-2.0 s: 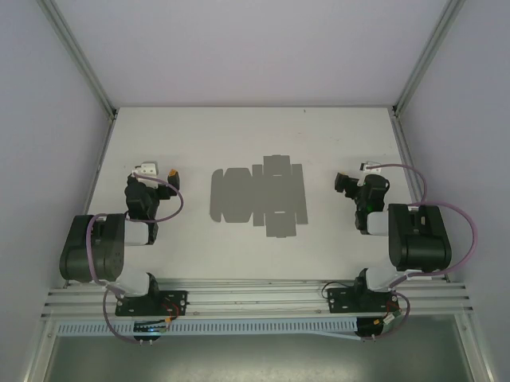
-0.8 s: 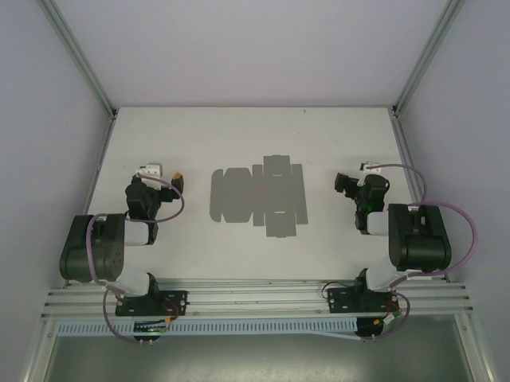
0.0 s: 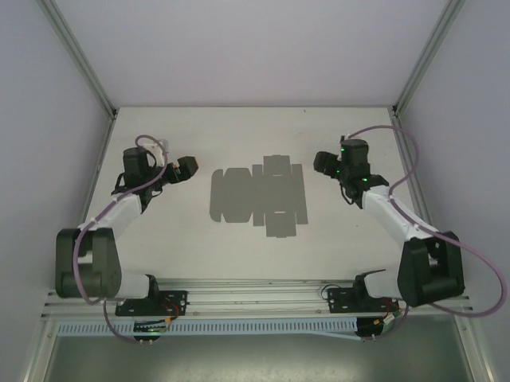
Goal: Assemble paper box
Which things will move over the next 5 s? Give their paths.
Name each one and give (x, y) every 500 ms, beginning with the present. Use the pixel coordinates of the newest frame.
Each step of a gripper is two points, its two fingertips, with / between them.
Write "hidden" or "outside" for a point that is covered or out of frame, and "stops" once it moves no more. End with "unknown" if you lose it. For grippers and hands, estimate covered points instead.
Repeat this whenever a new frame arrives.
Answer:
grey cardboard box blank: (261, 196) (261, 196) (261, 196) (262, 194) (265, 188) (268, 182) (271, 165) (270, 157) (267, 156) (261, 169) (266, 194)
robot's left gripper: (176, 164)/(196, 159) (199, 187)/(217, 178) (208, 187)/(226, 179) (219, 185)/(236, 178) (224, 178)/(234, 174) (238, 168)/(238, 168) (237, 152)/(238, 152) (230, 153)/(231, 153) (229, 148)/(229, 148) (233, 167)/(235, 166) (225, 199)/(234, 194)
robot's right gripper: (320, 156)/(341, 160) (300, 182)/(314, 185) (296, 184)/(306, 186) (297, 185)/(306, 186) (298, 184)/(306, 186) (298, 183)/(307, 186) (315, 163)/(324, 165) (316, 168)/(319, 168) (312, 161)/(312, 161) (285, 162)/(285, 161) (285, 166)/(285, 166)

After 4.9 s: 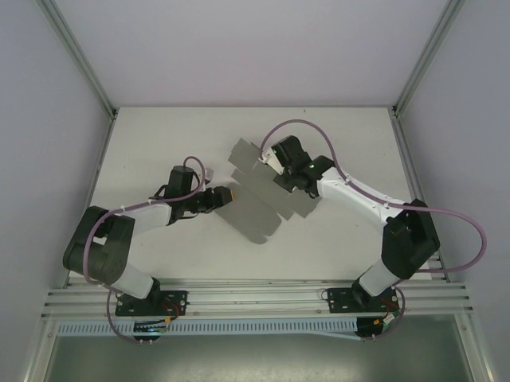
robot's left gripper: (226, 199)/(234, 195) (216, 179)/(231, 173) (234, 153)/(246, 149) (242, 163)/(250, 159) (257, 165)/(260, 162) (259, 164)/(262, 161) (221, 181)/(232, 179) (219, 178)/(232, 183) (232, 177)/(240, 182) (236, 178)/(241, 181) (241, 177)/(242, 177)
robot's right gripper: (285, 167)/(285, 167) (282, 168)/(282, 168) (274, 164)/(274, 164) (276, 162)/(276, 162) (274, 162)/(274, 162) (275, 162)/(275, 162) (282, 162)/(282, 162) stops

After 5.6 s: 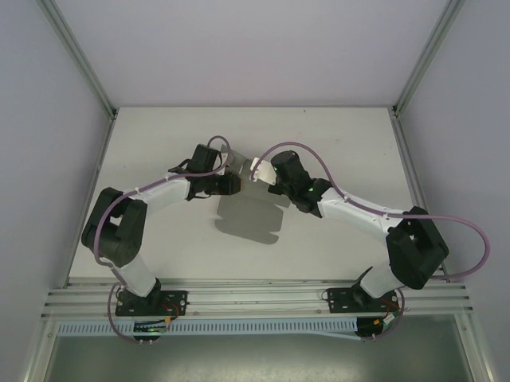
grey cardboard box blank: (257, 196) (257, 198) (259, 200) (262, 199) (262, 200) (265, 193) (264, 196) stops
robot's left gripper: (235, 183)/(240, 183) (229, 184)/(236, 184) (240, 187)/(245, 187) (252, 187)/(259, 187) (255, 188)/(263, 187) (235, 198)/(247, 198) (245, 213)/(247, 213) (246, 213)/(247, 213) (242, 209)/(247, 209) (208, 172)/(224, 171) (218, 144)/(230, 157)
robot's right gripper: (273, 165)/(273, 165) (274, 165)/(274, 165) (275, 167)/(275, 167) (278, 167)/(278, 167) (278, 167)/(278, 167) (281, 163)/(281, 163) (270, 165)/(270, 165) (268, 182)/(268, 182) (270, 175)/(270, 175) stops

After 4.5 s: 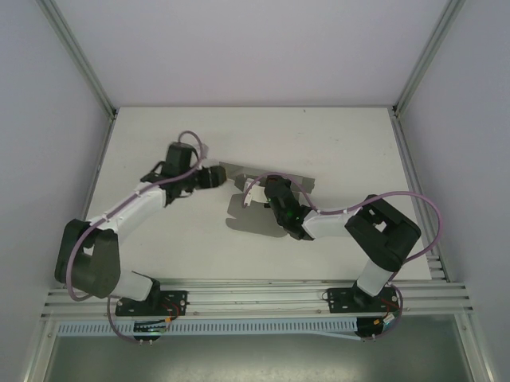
grey cardboard box blank: (263, 199) (264, 200) (264, 200) (264, 200) (265, 201) (265, 201) (266, 201) (266, 202) (267, 204) (269, 207) (270, 209)
robot's left gripper: (209, 174)/(225, 172) (218, 144)/(230, 157) (224, 154)/(232, 166) (234, 162)/(237, 168) (234, 168)/(236, 170) (227, 167)/(234, 170) (190, 152)/(209, 155) (227, 154)/(236, 164) (233, 170)/(233, 170) (251, 180)/(251, 180) (252, 189)/(258, 192)

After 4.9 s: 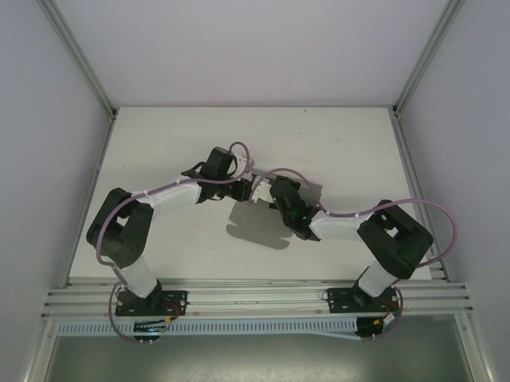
grey cardboard box blank: (270, 208) (271, 213) (269, 213) (273, 214) (273, 216) (271, 218) (270, 223) (269, 227) (269, 226) (269, 223) (269, 207)
robot's left gripper: (252, 187)/(257, 189) (225, 182)/(249, 189) (191, 175)/(214, 173) (240, 189)/(248, 195) (245, 196)/(252, 203) (249, 195)/(255, 201) (236, 201)/(247, 209) (235, 201)/(246, 212) (243, 206)/(250, 217) (218, 187)/(238, 199) (200, 180)/(221, 183)
robot's right gripper: (277, 177)/(277, 177) (277, 181)/(277, 181) (277, 181)/(277, 181) (278, 181)/(278, 181) (276, 184)/(276, 184) (274, 186)/(274, 186) (272, 192)/(272, 192) (273, 198)/(273, 198) (272, 197)/(272, 197) (274, 195)/(274, 194) (276, 173)/(276, 172)

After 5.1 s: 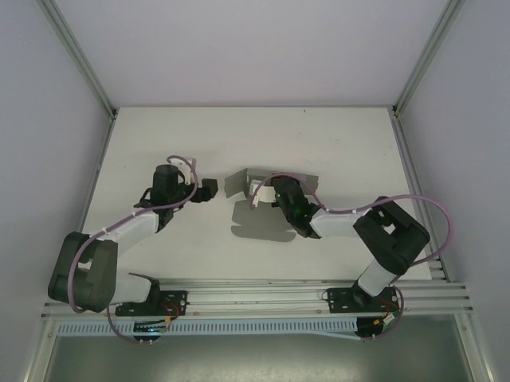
grey cardboard box blank: (269, 203) (269, 201) (270, 202) (268, 201) (268, 199) (271, 194) (274, 188) (277, 184) (280, 192) (280, 195) (273, 201)
robot's left gripper: (193, 177)/(215, 179) (218, 182)/(231, 185) (240, 185)/(249, 192) (243, 176)/(254, 184) (248, 175)/(256, 185) (248, 178)/(254, 183) (248, 178)/(254, 184) (247, 177)/(252, 182) (249, 181)/(253, 184) (251, 182)/(252, 184) (214, 173)/(235, 182)
robot's right gripper: (274, 173)/(274, 173) (272, 172)/(272, 172) (271, 173)/(271, 173) (271, 172)/(271, 172) (269, 172)/(269, 172) (271, 173)/(271, 173) (274, 176)/(275, 173) (287, 168)/(290, 158) (282, 157)/(286, 131) (284, 153)/(284, 153) (288, 160)/(288, 160)

